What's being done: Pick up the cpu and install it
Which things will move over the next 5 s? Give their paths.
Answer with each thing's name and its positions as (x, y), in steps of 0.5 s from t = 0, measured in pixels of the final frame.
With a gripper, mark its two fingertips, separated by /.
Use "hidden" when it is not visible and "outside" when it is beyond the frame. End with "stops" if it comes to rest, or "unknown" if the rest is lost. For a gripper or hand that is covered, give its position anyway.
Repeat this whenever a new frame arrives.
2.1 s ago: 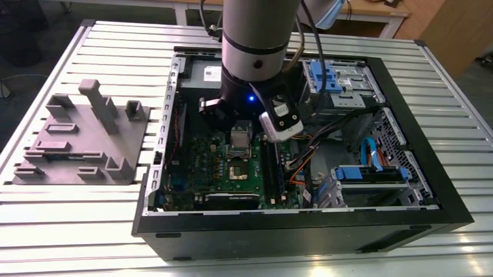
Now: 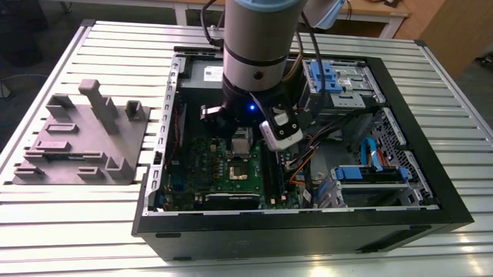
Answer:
silver square CPU: (240, 146) (240, 148) (240, 151) (240, 153) (240, 154) (240, 154) (240, 155) (240, 157) (240, 159) (240, 162) (239, 165)
gripper: (252, 147)/(232, 148) (252, 150)/(232, 151) (252, 153)/(232, 153) (251, 155)/(232, 156) (251, 155)/(232, 156) (251, 155)/(232, 156) (251, 156)/(232, 156) (251, 158)/(232, 158) (251, 161)/(232, 161) (251, 164)/(232, 165) (251, 167)/(232, 167)

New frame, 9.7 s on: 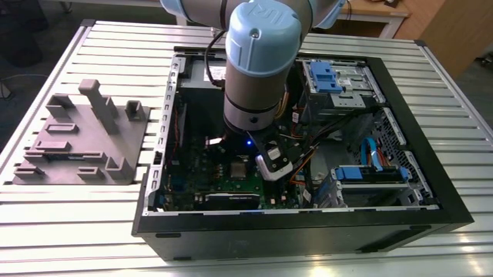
gripper: (251, 171)/(233, 172) (253, 171)/(232, 172) (253, 170)/(231, 171) (253, 169)/(232, 169) (253, 169)/(231, 169) (251, 168)/(233, 169) (245, 167)/(239, 167) stops

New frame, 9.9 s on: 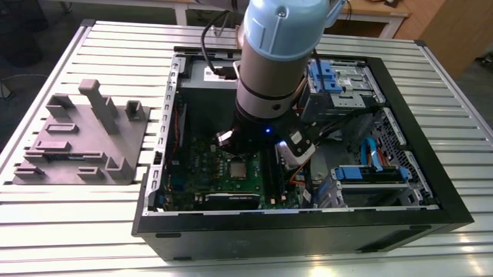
gripper: (250, 159)/(249, 159) (253, 159)/(253, 159) (256, 159)/(256, 159) (257, 159)/(257, 159) (257, 159)/(257, 159) (258, 159)/(258, 159) (260, 156)/(260, 156) (261, 153)/(261, 153) (260, 154)/(260, 154) (260, 150)/(260, 150) (260, 147)/(260, 147)

